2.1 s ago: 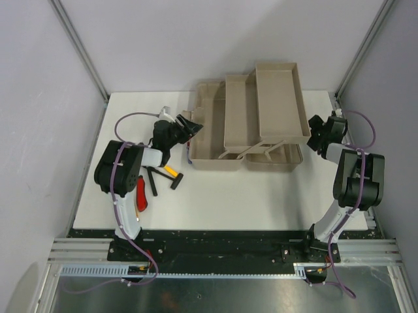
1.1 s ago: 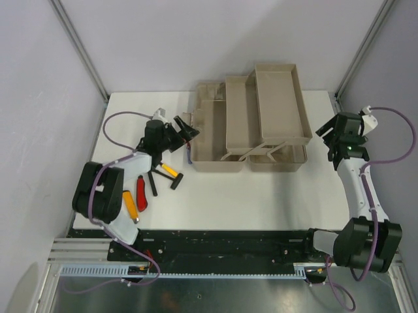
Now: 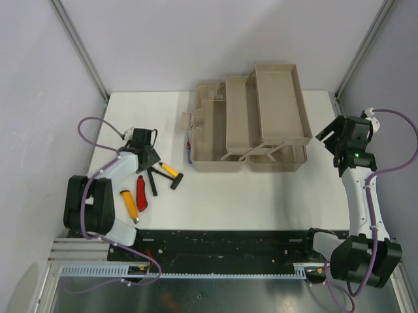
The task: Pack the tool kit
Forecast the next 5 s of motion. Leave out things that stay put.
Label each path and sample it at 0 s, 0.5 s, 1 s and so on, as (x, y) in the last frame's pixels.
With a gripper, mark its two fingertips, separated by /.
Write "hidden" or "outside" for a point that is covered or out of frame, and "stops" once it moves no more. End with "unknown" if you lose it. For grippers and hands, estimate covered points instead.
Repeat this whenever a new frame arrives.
black-handled steel hammer: (150, 173) (150, 173) (150, 173) (150, 172) (150, 165) (170, 129) (198, 125) (213, 132) (217, 136) stops
robot's left gripper: (142, 168)/(153, 161) (140, 154)/(147, 150) (141, 153)/(150, 149) (146, 157)/(149, 156) (143, 150)/(144, 149) (162, 105)/(163, 105) (207, 106)/(208, 106) (217, 113)/(217, 113) (215, 125)/(221, 124) (208, 120)/(223, 117) (184, 111)/(205, 105)
robot's right gripper: (322, 133)/(337, 147) (322, 134)/(337, 147) (323, 134)/(338, 147) (329, 132)/(344, 146) (330, 132)/(344, 146) (332, 131)/(346, 145) (332, 131)/(346, 145) (331, 131)/(345, 145) (329, 132)/(344, 146) (330, 133)/(344, 147) (330, 132)/(348, 148)

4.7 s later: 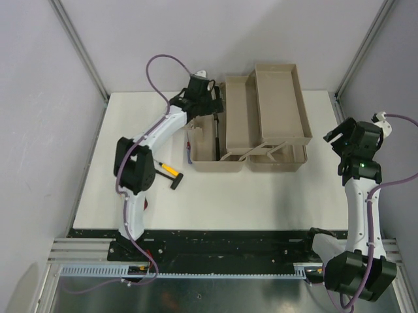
black mallet: (163, 174) (163, 174) (163, 174) (163, 174) (163, 174) (162, 175) (157, 173) (159, 141) (191, 126) (208, 125) (211, 136)
robot's left gripper: (202, 111)/(221, 108) (161, 128)/(181, 119) (151, 167)/(161, 159) (154, 170)/(160, 164) (154, 173)/(159, 169) (155, 172)/(157, 170) (152, 169)/(152, 169) (151, 131)/(151, 131) (192, 105)/(192, 105) (211, 121)/(211, 121) (214, 132)/(214, 132)

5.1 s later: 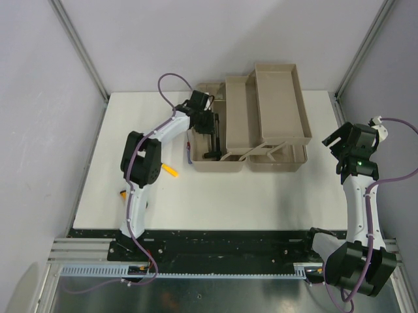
red utility knife: (141, 194) (141, 194) (141, 194) (141, 194) (141, 194) (145, 192) (146, 189) (163, 135) (215, 117) (241, 114) (240, 120)
robot's left gripper: (211, 133)/(213, 133) (209, 131)/(221, 129) (177, 121)/(192, 117) (139, 174)/(155, 164) (132, 192)/(151, 181) (140, 192)/(152, 184) (144, 188)/(147, 186) (156, 134)/(161, 132) (220, 105)/(225, 104) (240, 114)/(244, 114) (236, 117)/(246, 116)

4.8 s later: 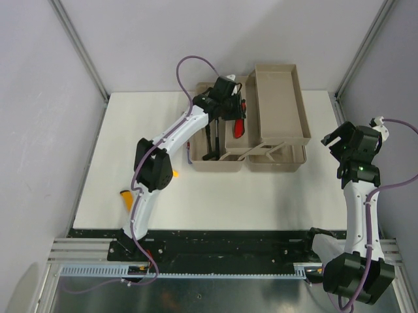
orange utility knife: (130, 206) (130, 206) (130, 206) (130, 206) (130, 206) (135, 204) (139, 202) (143, 201) (153, 195) (151, 185) (169, 150)
robot's left gripper: (238, 118)/(244, 117) (230, 114)/(244, 112) (139, 124)/(160, 115) (114, 171)/(134, 159) (120, 200)/(139, 187) (129, 201)/(144, 189) (135, 192)/(150, 181) (138, 202)/(156, 191) (151, 198)/(158, 195) (148, 193)/(151, 192) (152, 164)/(156, 162)
robot's right gripper: (328, 136)/(342, 151) (328, 136)/(343, 151) (327, 138)/(342, 153) (333, 140)/(347, 156) (340, 132)/(354, 148) (348, 131)/(362, 148) (349, 131)/(362, 147) (345, 130)/(358, 146) (346, 129)/(360, 145) (350, 130)/(365, 147) (350, 129)/(366, 146)

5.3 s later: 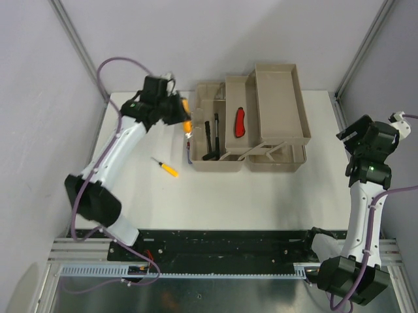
orange utility knife: (187, 118) (242, 107) (253, 118) (256, 121) (256, 121) (256, 121) (256, 121) (256, 121) (256, 121) hidden hidden
yellow screwdriver: (166, 168) (166, 168) (166, 168) (166, 168) (166, 168) (166, 168) (167, 166) (178, 144) (192, 123) (217, 112) (228, 107)
robot's left gripper: (185, 120)/(189, 119) (243, 109)/(247, 108) (249, 121)/(254, 121) (242, 118)/(254, 116) (169, 120)/(190, 113) (156, 169)/(173, 160) (161, 165)/(167, 162) (163, 159)/(163, 159) (197, 116)/(197, 116) (220, 107)/(220, 107) (216, 107)/(229, 109)
robot's right gripper: (346, 130)/(362, 146) (338, 130)/(354, 145) (337, 132)/(354, 147) (338, 132)/(354, 148) (328, 126)/(346, 139) (287, 122)/(308, 124) (280, 123)/(302, 123) (261, 128)/(283, 124) (219, 140)/(233, 130) (211, 131)/(221, 126) (217, 124)/(218, 124)

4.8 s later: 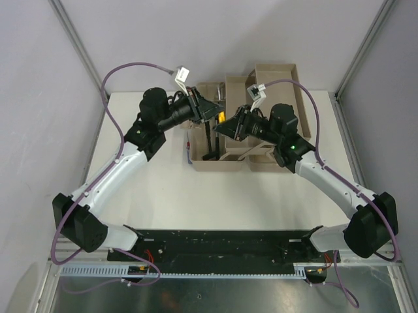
yellow screwdriver: (221, 112) (253, 103) (281, 107) (283, 117) (284, 119) (286, 117) (286, 117) (286, 117) hidden hidden (286, 117)
blue and red screwdriver: (189, 149) (189, 149) (189, 149) (189, 149) (190, 149) (191, 149) (190, 150) (182, 149) (173, 142) (193, 126) (213, 110)
robot's left gripper: (221, 107)/(225, 107) (197, 107)/(214, 108) (170, 134)/(190, 129) (167, 152)/(185, 145) (176, 156)/(189, 151) (180, 153)/(194, 148) (180, 150)/(192, 146) (184, 151)/(184, 151) (171, 150)/(171, 150) (194, 120)/(194, 120) (214, 106)/(214, 106)
robot's right gripper: (214, 127)/(215, 126) (256, 111)/(258, 112) (276, 124)/(279, 124) (277, 120)/(294, 122) (296, 105)/(316, 108) (296, 107)/(316, 111) (298, 107)/(317, 111) (299, 108)/(317, 114) (264, 115)/(286, 112) (212, 134)/(224, 126) (205, 132)/(214, 128)

